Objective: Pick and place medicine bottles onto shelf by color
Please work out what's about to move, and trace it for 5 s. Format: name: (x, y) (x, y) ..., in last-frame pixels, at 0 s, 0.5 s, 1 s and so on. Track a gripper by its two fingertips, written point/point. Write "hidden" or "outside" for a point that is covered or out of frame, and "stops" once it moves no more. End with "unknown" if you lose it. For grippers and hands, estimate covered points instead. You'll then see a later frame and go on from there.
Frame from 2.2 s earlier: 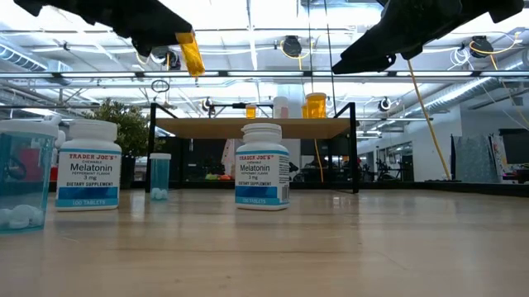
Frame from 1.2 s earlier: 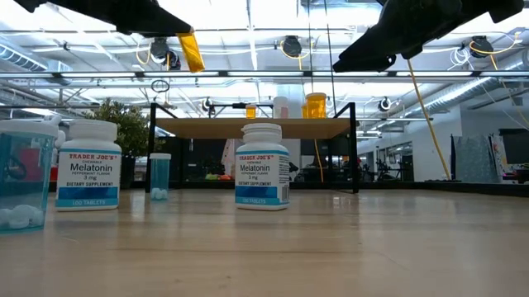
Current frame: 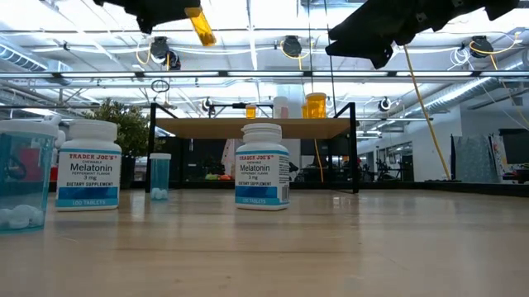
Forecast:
orange pill bottle: (200, 25) (217, 17) (232, 44) (247, 72) (252, 90) (250, 102) (249, 106) (251, 106) (252, 112) stops
robot's left gripper: (200, 13)/(200, 4) (217, 5)/outside (245, 35)/(249, 32) (253, 57)/(257, 54) (255, 90)/(260, 88) (251, 96)/(256, 94) (251, 96)/(256, 94) (251, 95)/(256, 93) (256, 105)/(261, 104) (252, 102)/(258, 101) (250, 103)/(256, 102)
robot's right gripper: (330, 39)/(327, 52) (331, 42)/(329, 55) (332, 44)/(330, 57) (334, 47)/(331, 59) stops

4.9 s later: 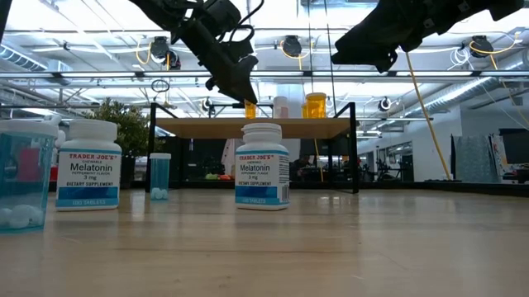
robot's left gripper: (250, 103)/(256, 102) (249, 104)/(257, 102) (249, 91)/(258, 89) (223, 48)/(231, 42) (203, 52)/(205, 47) (162, 101)/(162, 97) (137, 106)/(137, 99) (167, 71)/(166, 59) (183, 56)/(181, 39) (154, 70)/(138, 51) (110, 72)/(73, 41)

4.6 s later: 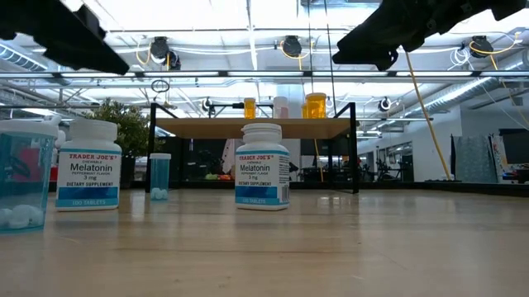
blue pill bottle: (22, 176) (22, 176) (22, 176) (22, 176) (22, 176) (22, 176) (28, 136) (70, 27) (110, 5) (150, 1) (175, 2)
robot's left gripper: (128, 70)/(103, 50) (94, 73)/(42, 33) (48, 118)/outside (57, 138)/outside (67, 150)/outside (56, 148)/(11, 139) (56, 123)/(14, 111) (93, 11)/outside outside outside outside

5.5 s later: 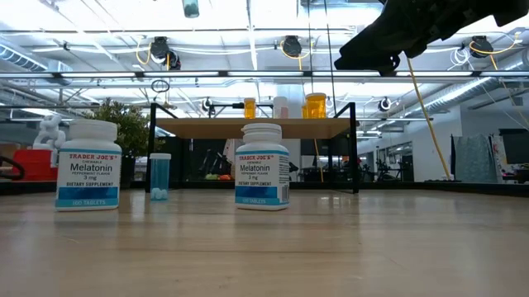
blue pill bottle: (190, 3) (196, 22) (200, 36) (207, 47) (212, 64) (222, 78) (222, 97) (220, 109) (221, 113) stops
robot's left gripper: outside (200, 17)/(199, 9) (203, 29)/(203, 24) (208, 39)/(210, 34) (213, 56)/(216, 52) (226, 67)/(228, 64) (224, 90)/(227, 86) (224, 103)/(227, 99) (225, 109)/(228, 106) stops

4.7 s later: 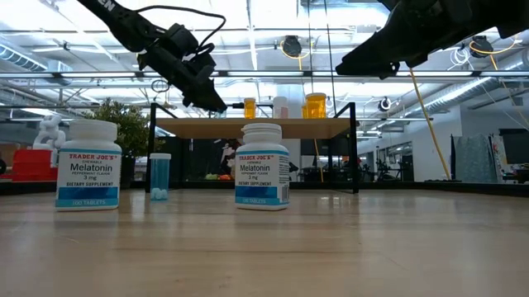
robot's left gripper: (224, 111)/(227, 108) (223, 111)/(228, 107) (222, 85)/(227, 80) (213, 66)/(215, 58) (194, 71)/(192, 62) (177, 80)/(172, 69) (151, 120)/(147, 113) (143, 147)/(139, 143) (150, 140)/(144, 136) (152, 139)/(147, 135) (156, 137)/(152, 133)
robot's right gripper: (343, 64)/(337, 72) (343, 64)/(337, 72) (343, 64)/(337, 72) (343, 64)/(338, 72) (340, 56)/(335, 65) (336, 46)/(331, 54) (325, 53)/(323, 59) stops

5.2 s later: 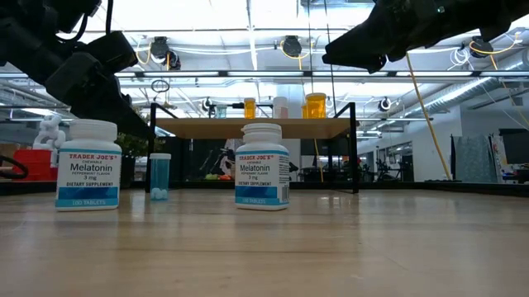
blue pill bottle: (160, 177) (160, 177) (160, 177) (160, 177) (160, 177) (161, 175) (164, 162) (169, 111) (180, 86) (192, 61) (204, 44)
white melatonin bottle: (89, 166) (90, 166) (90, 166) (100, 166) stops
robot's left gripper: (156, 137)/(152, 133) (160, 143)/(155, 141) (163, 156)/(159, 156) (167, 157)/(164, 158) (166, 158)/(163, 158) (166, 158)/(164, 158) (169, 144)/(167, 143) (172, 97)/(169, 91) (184, 57)/(183, 50) (196, 38)/(197, 31) (202, 34)/(204, 30)

